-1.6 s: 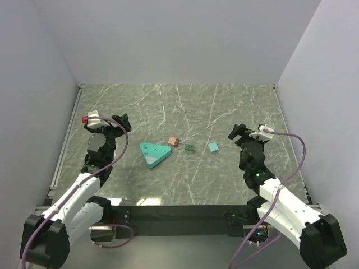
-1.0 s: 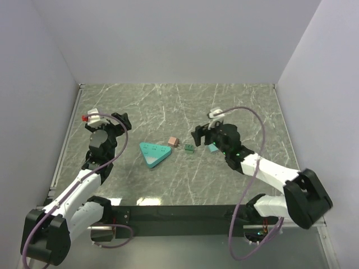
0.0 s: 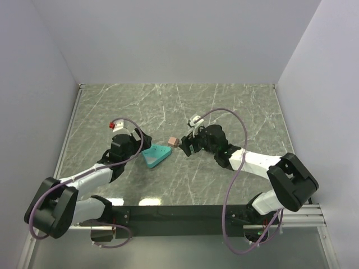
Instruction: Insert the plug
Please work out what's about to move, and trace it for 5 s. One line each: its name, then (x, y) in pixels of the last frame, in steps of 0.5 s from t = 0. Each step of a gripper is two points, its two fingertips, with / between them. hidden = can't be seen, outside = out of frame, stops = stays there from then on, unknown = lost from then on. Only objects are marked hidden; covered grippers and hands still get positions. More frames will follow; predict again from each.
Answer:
teal triangular power strip: (154, 154) (156, 154) (160, 154) (163, 152) stops
pink cube plug: (173, 142) (173, 142) (173, 142) (173, 142) (173, 142) (173, 142) hidden hidden (177, 123) stops
robot's left gripper: (135, 143)/(150, 137) (141, 147)/(156, 142) (149, 144)/(163, 140) (159, 135)/(172, 134) (147, 126)/(162, 125) (142, 128)/(158, 127) (141, 128)/(157, 128) (147, 130)/(161, 134) (160, 131)/(174, 138) (166, 128)/(178, 133) (176, 130)/(176, 130)
robot's right gripper: (179, 145)/(189, 135) (172, 146)/(183, 136) (173, 145)/(183, 136) (174, 143)/(185, 133) (172, 144)/(181, 134) (169, 144)/(177, 135) (167, 143)/(172, 137) (176, 128)/(183, 124) (172, 122)/(178, 120) (170, 125)/(176, 124) (172, 122)/(178, 122)

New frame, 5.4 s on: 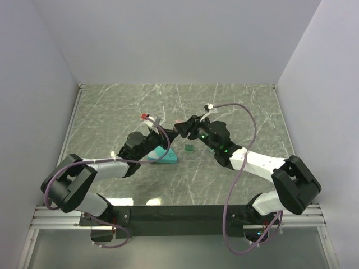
pink cube plug: (179, 126) (177, 131) (181, 145) (182, 148) (180, 144) (181, 129) (178, 134) (173, 145) (171, 150) stops
robot's left gripper: (178, 132)/(178, 132) (174, 137)/(174, 137) (178, 151)/(178, 151) (178, 153)/(178, 153) (177, 152)/(177, 155) (157, 138)/(167, 146) (141, 143)/(152, 143) (145, 150)/(153, 149) (146, 153)/(155, 152) stops
robot's right gripper: (175, 125)/(181, 124) (186, 134)/(193, 125) (183, 151)/(185, 138) (182, 153)/(182, 144) (179, 152)/(179, 147) (180, 128)/(183, 124) (174, 138)/(178, 135) (168, 144)/(172, 142) (168, 149)/(172, 147) stops

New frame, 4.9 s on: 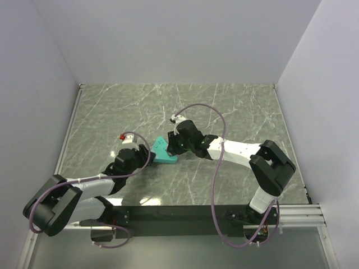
robot's right gripper: (167, 150)/(172, 148) (168, 151)/(173, 149) (170, 153)/(174, 151) (169, 153)/(174, 151) (169, 153)/(173, 151) (169, 153)/(173, 152) (169, 154)/(174, 153) (168, 155)/(173, 154) (168, 157)/(172, 156) (165, 159)/(170, 158) (164, 159)/(169, 158)

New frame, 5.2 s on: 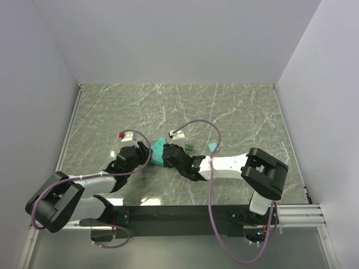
green cube plug: (190, 149) hidden hidden hidden hidden hidden (177, 155) (178, 156) hidden hidden hidden
robot's left gripper: (146, 151)/(152, 150) (146, 154)/(154, 153) (142, 148)/(155, 147) (144, 138)/(159, 137) (145, 137)/(160, 137) (151, 134)/(165, 139) (165, 142)/(174, 152) (171, 147)/(179, 157) (178, 151)/(184, 159) (187, 157)/(187, 157) (183, 151)/(183, 151)
robot's right gripper: (163, 158)/(168, 157) (168, 166)/(182, 161) (185, 145)/(199, 144) (184, 150)/(197, 148) (184, 149)/(192, 148) (178, 151)/(185, 146) (173, 158)/(178, 150) (174, 163)/(178, 155) (175, 167)/(180, 159) (178, 166)/(183, 159) (176, 160)/(187, 147)

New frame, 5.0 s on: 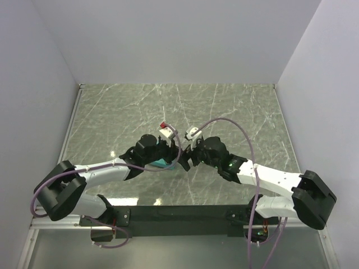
green cube plug: hidden (172, 136) (177, 130) (183, 135) (184, 136) (187, 139) (190, 139) (190, 124) (187, 105) (171, 119) (169, 129)
robot's left gripper: (182, 150)/(182, 150) (169, 126)/(169, 126) (172, 120)/(172, 120) (178, 127)/(178, 127) (178, 128)/(178, 128) (184, 132)/(184, 132) (186, 132)/(186, 132) (178, 124)/(184, 138) (146, 135)/(161, 137) (130, 149)/(144, 146) (141, 156)/(153, 153)
robot's right gripper: (176, 159)/(188, 146) (182, 148)/(194, 137) (186, 141)/(191, 129) (183, 147)/(185, 136) (185, 148)/(186, 137) (187, 147)/(187, 135) (187, 143)/(188, 137) (196, 138)/(198, 131) (184, 106)/(188, 102) (170, 122)/(174, 120) (168, 132)/(172, 131)

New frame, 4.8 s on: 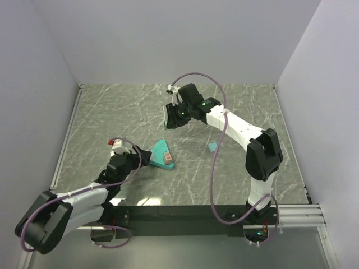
teal triangular power strip: (160, 156) (161, 156) (165, 157) (167, 157) (158, 159) (154, 160) (155, 161) (156, 161) (168, 161) (175, 158) (173, 156)
pink cube plug: (167, 158) (168, 158) (172, 160) (173, 162) (151, 167) (141, 170) (141, 170) hidden hidden hidden (164, 155)
green cube plug: (168, 125) (169, 134) (170, 141) (177, 144) (178, 146) (180, 151) (182, 153) (185, 153) (186, 151) (191, 149) (195, 150)
robot's left gripper: (138, 154)/(150, 152) (145, 157)/(154, 155) (153, 155)/(159, 154) (155, 155)/(160, 155) (156, 141)/(156, 141) (149, 140)/(156, 142) (143, 144)/(157, 147) (143, 156)/(159, 156) (155, 151)/(170, 150) (164, 141)/(180, 140) (169, 134)/(185, 134)
robot's right gripper: (167, 127)/(171, 125) (167, 136)/(171, 134) (168, 143)/(172, 141) (176, 147)/(180, 146) (175, 148)/(179, 147) (179, 152)/(182, 150) (181, 154)/(185, 152) (184, 154)/(188, 152) (185, 153)/(188, 151) (189, 150)/(193, 148) (193, 151)/(197, 150)

